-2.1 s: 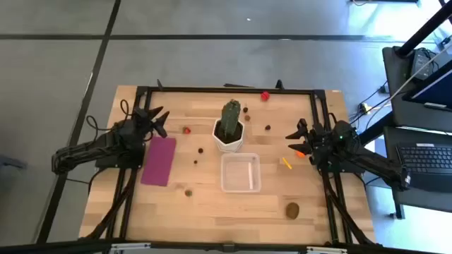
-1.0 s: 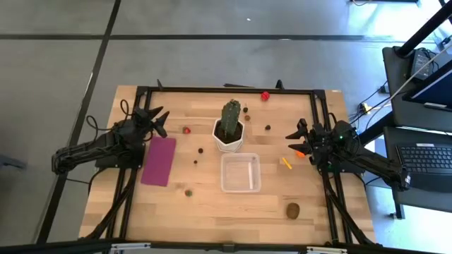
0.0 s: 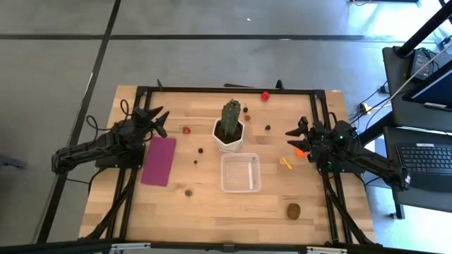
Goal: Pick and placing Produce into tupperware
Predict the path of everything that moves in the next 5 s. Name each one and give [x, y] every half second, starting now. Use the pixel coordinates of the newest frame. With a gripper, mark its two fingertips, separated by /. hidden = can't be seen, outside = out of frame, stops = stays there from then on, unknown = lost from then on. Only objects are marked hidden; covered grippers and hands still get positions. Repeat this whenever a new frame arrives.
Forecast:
robot's right gripper: [287, 141]/[286, 133] [287, 133]/[286, 128] [287, 135]/[285, 126] [288, 134]/[285, 126] [289, 130]/[286, 125] [296, 114]/[298, 106] [297, 124]/[308, 121] [293, 143]/[305, 139] [293, 152]/[305, 149] stops

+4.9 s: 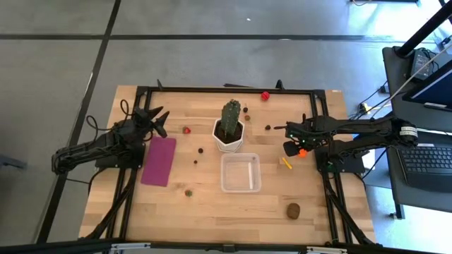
small orange fruit: [302, 151] [302, 151] [302, 151] [302, 151] [302, 151] [299, 154] [299, 155] [299, 156] [298, 156] [298, 156] [273, 159]
robot's right gripper: [294, 153]/[306, 150] [293, 154]/[306, 150] [290, 154]/[305, 149] [290, 154]/[305, 149] [290, 154]/[305, 149] [291, 154]/[306, 149] [291, 157]/[307, 152] [293, 159]/[308, 152] [292, 160]/[303, 155] [293, 159]/[303, 155] [267, 149]/[275, 145]

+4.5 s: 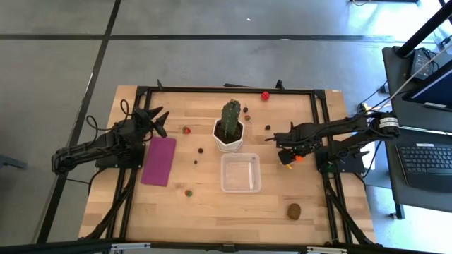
small orange fruit: [298, 156] [273, 159] [249, 161] [235, 165] [237, 171] [237, 173] [237, 177] [237, 183] stops
robot's right gripper: [293, 159]/[303, 155] [267, 149]/[275, 145] [234, 160]/[236, 150] [235, 178]/[238, 168] [236, 183]/[239, 172] [237, 183]/[240, 172] [237, 184]/[241, 171] [248, 182]/[251, 167] [281, 191]/[294, 182] [291, 212]/[306, 209] [290, 210]/[304, 208]

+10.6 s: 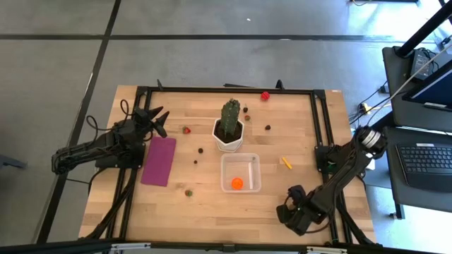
robot's right gripper: [286, 214]/[303, 210] [287, 213]/[303, 210] [289, 212]/[301, 210] [291, 213]/[302, 211] [293, 215]/[304, 212] [275, 191]/[285, 187] [236, 167]/[243, 159] [236, 175]/[242, 165] [238, 173]/[246, 163] [277, 159]/[286, 152] [281, 165]/[290, 160]

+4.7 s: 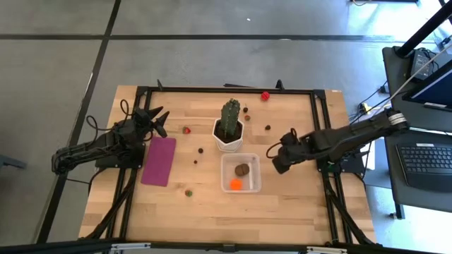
robot's right gripper: [280, 162]/[289, 156] [280, 167]/[289, 162] [282, 167]/[290, 163] [282, 166]/[283, 166] [250, 151]/[250, 151] [238, 165]/[238, 165] [238, 169]/[238, 167] [249, 164]/[253, 154] [265, 128]/[272, 121] [266, 125]/[274, 121] [266, 129]/[275, 125]

